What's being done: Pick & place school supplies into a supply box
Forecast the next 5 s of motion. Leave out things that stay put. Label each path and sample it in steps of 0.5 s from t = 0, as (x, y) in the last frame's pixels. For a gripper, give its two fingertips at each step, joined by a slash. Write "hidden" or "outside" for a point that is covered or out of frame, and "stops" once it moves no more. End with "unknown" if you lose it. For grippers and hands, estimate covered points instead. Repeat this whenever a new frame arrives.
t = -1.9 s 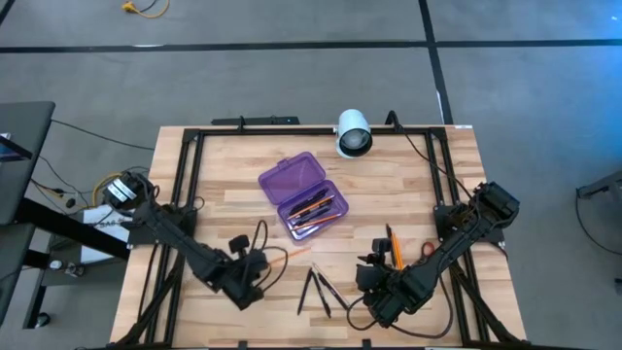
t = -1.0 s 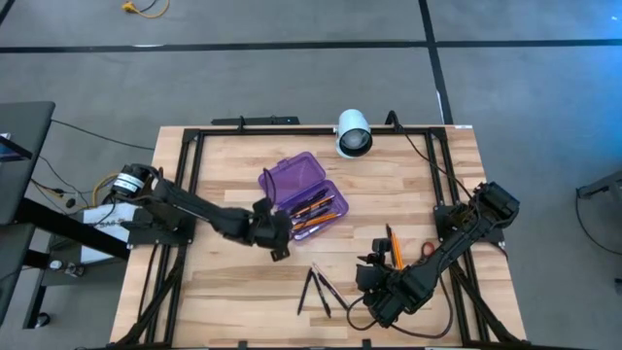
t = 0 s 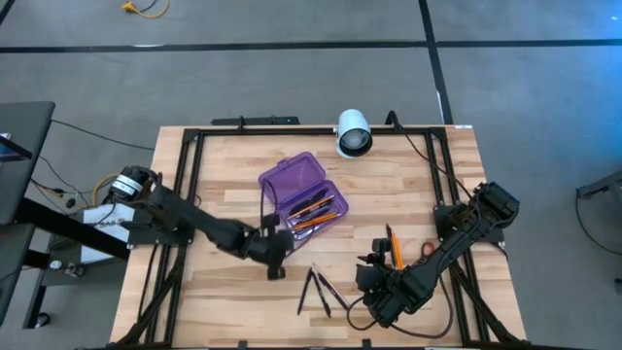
robot's left gripper: (292, 247)/(292, 247) (285, 266)/(285, 266) (281, 268)/(281, 268) (278, 274)/(278, 274) (280, 269)/(280, 269) (283, 262)/(283, 262) stops
robot's right gripper: (358, 264)/(358, 257) (358, 255)/(359, 248) (372, 244)/(376, 239) (385, 243)/(391, 238) (387, 239)/(397, 231) (387, 240)/(394, 234) (380, 241)/(385, 236) (365, 244)/(369, 238) (363, 243)/(366, 237) (367, 238)/(371, 232) (368, 238)/(372, 232)

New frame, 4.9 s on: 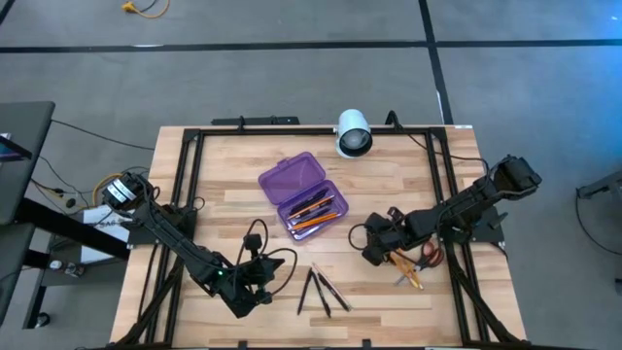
black marker: hidden hidden hidden (365, 247) (362, 253) (357, 259) (357, 260) (360, 256) (360, 256) (356, 250) (346, 238)
robot's right gripper: (368, 238)/(371, 232) (369, 240)/(373, 234) (370, 239)/(371, 237) (353, 244)/(353, 243) (346, 246)/(346, 246) (351, 264)/(351, 259) (353, 261)/(354, 254) (361, 257)/(361, 254) (361, 255)/(361, 254) (356, 249)/(356, 249) (344, 239)/(344, 239)

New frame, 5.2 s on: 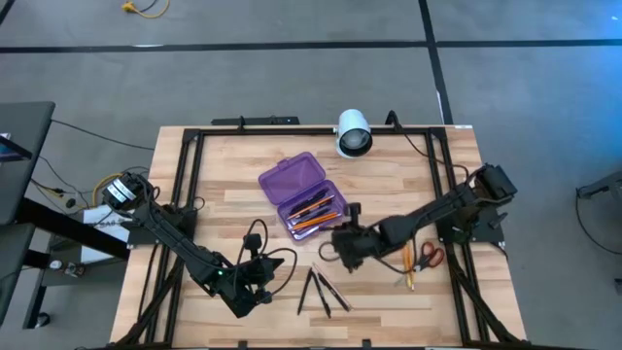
black marker: (339, 229) (325, 212) (321, 203) stops
slim black pen: (304, 292) (304, 292) (304, 292) (304, 292) (304, 292) (304, 292) (304, 292) (304, 292) (293, 294) (278, 297) (275, 292)
robot's left gripper: (284, 260)/(284, 260) (281, 258)/(281, 258) (282, 258)/(282, 258) (282, 258)/(282, 258) (287, 275)/(287, 275) (298, 281)/(298, 289) (311, 286)/(312, 300) (313, 286)/(311, 299) (300, 281)/(299, 294) (274, 277)/(271, 289) (264, 272)/(263, 285)
robot's right gripper: (335, 228)/(335, 228) (323, 209)/(323, 209) (316, 207)/(316, 206) (316, 208)/(316, 201) (322, 231)/(322, 224) (343, 247)/(344, 239) (362, 249)/(365, 242) stops

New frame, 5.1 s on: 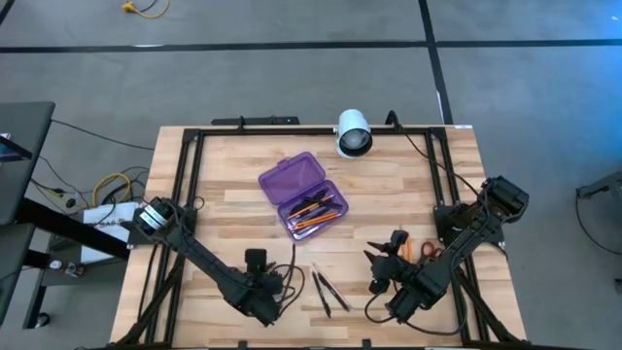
slim black pen: (274, 291) (271, 287) (265, 281) (259, 275) (259, 274) (259, 276) (261, 279) (264, 279) (269, 273) (275, 267) (292, 258)
robot's left gripper: (263, 271)/(262, 284) (260, 270)/(262, 282) (254, 272)/(257, 282) (254, 274)/(256, 283) (257, 274)/(260, 284) (260, 276)/(262, 286) (261, 280)/(262, 284) (264, 279)/(264, 282) (265, 278)/(265, 279) (275, 263)/(276, 264) (292, 258)/(292, 259)

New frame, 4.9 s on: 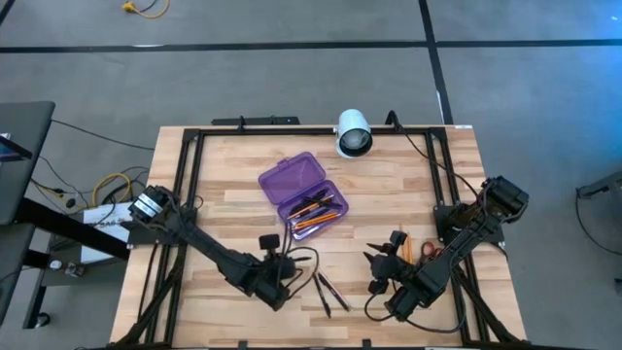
slim black pen: (291, 262) (302, 233) (312, 208) stops
robot's left gripper: (289, 260)/(289, 261) (304, 229)/(304, 230) (309, 211)/(309, 212) (307, 203)/(310, 211) (302, 236)/(303, 247) (292, 261)/(294, 272) (282, 258)/(285, 268) stops
robot's right gripper: (364, 252)/(367, 244) (364, 252)/(367, 245) (364, 252)/(367, 245) (365, 253)/(368, 246) (359, 267)/(362, 259) (338, 281)/(338, 273) (335, 282)/(336, 274) (333, 288)/(334, 280) (330, 293)/(331, 286) (336, 282)/(338, 275) (344, 272)/(345, 266)

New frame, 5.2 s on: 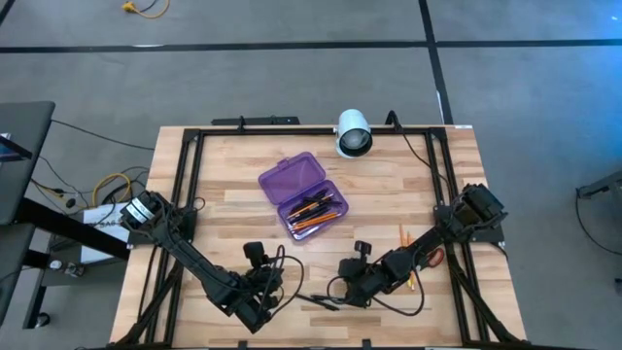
pale wooden pencil: (343, 279) (355, 270) (363, 264) (366, 262) (376, 256) (378, 246) (355, 228) (327, 211) (318, 205) stops
robot's left gripper: (280, 258)/(283, 268) (279, 257)/(282, 267) (279, 257)/(283, 267) (280, 256)/(283, 266) (280, 255)/(283, 265) (275, 253)/(279, 264) (266, 255)/(270, 265) (263, 257)/(267, 267) (262, 256)/(267, 267) (263, 257)/(267, 267) (284, 276)/(285, 288)
robot's right gripper: (345, 269)/(345, 267) (355, 271)/(355, 270) (377, 269)/(378, 268) (375, 265)/(375, 265) (386, 254)/(386, 254) (379, 245)/(379, 245) (362, 226)/(362, 226) (334, 208)/(334, 208) (326, 206)/(326, 204) (325, 213)/(325, 205) (338, 243)/(338, 235)

